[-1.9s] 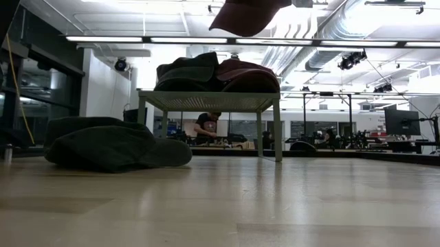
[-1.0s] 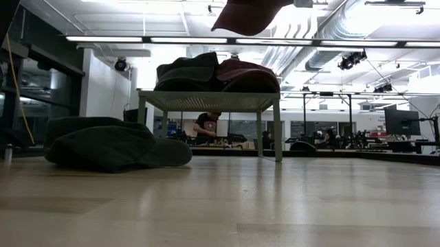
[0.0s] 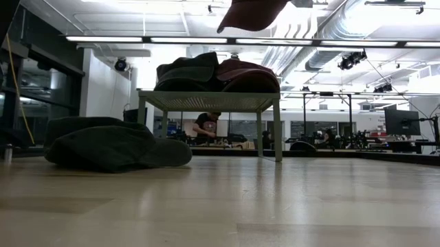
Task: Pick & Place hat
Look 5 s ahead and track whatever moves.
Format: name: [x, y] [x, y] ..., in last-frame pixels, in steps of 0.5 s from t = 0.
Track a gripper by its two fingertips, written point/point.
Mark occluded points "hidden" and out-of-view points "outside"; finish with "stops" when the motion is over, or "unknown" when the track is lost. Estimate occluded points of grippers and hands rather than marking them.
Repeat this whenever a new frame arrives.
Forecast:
maroon cap: [255, 6] [256, 6] [258, 6] [263, 5] [248, 4] [288, 4] [263, 1] [272, 3] [270, 2] [260, 1] [263, 1]

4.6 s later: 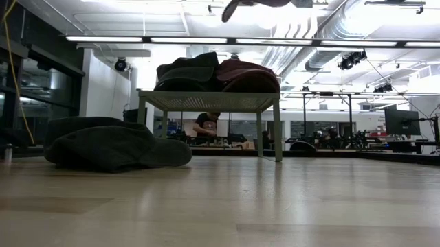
maroon cap: [258, 1] [265, 1] [271, 1] [268, 1] [263, 2] [258, 12] [253, 28] [248, 44] [246, 52] stops
robot's left gripper: outside outside outside outside outside outside [244, 6]/[245, 6] [242, 25]/[242, 25] [240, 31]/[240, 30] [240, 38]/[240, 38] [236, 40]/[245, 35]
robot's right gripper: outside outside outside outside outside outside/[278, 2] [288, 8]/[293, 16] [291, 14]/[296, 20] [291, 15]/[296, 21] stops

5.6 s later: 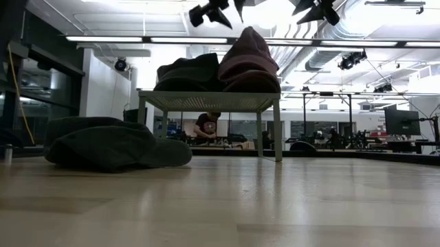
dark green cap: [113, 145] [113, 145] [113, 145] [113, 145] [113, 145] [113, 145] [113, 145] [115, 145] [118, 145] [135, 140] [143, 113]
robot's left gripper: [231, 27]/[241, 21] [219, 3]/outside [187, 12]/[195, 8] [168, 14]/[176, 10] [136, 34]/[142, 31] [71, 64]/[81, 60] [47, 106]/[64, 102] [39, 132]/[69, 121] [58, 144]/[86, 126] [85, 123]/[90, 118] [118, 62]/[119, 61]
robot's right gripper: [291, 17]/[296, 24] [289, 12]/[293, 20] [290, 10]/[291, 19] [286, 1]/[286, 11] outside outside outside outside outside outside outside

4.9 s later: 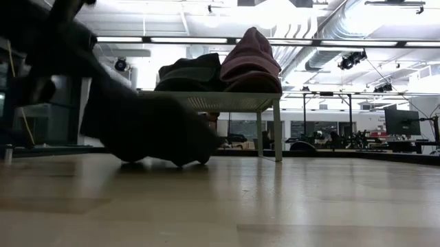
dark green cap: [146, 126] [131, 60] [161, 29] [175, 5] hidden [211, 0] [205, 3] [210, 3] [210, 3] [221, 2] [260, 1]
robot's left gripper: [109, 85]/[109, 85] outside outside outside outside outside outside outside outside outside outside

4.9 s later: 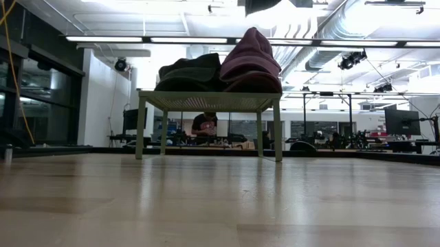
dark green cap: [262, 1] [254, 0] [259, 0] [240, 1] [221, 1] [213, 1] [208, 1] [207, 1] hidden hidden hidden

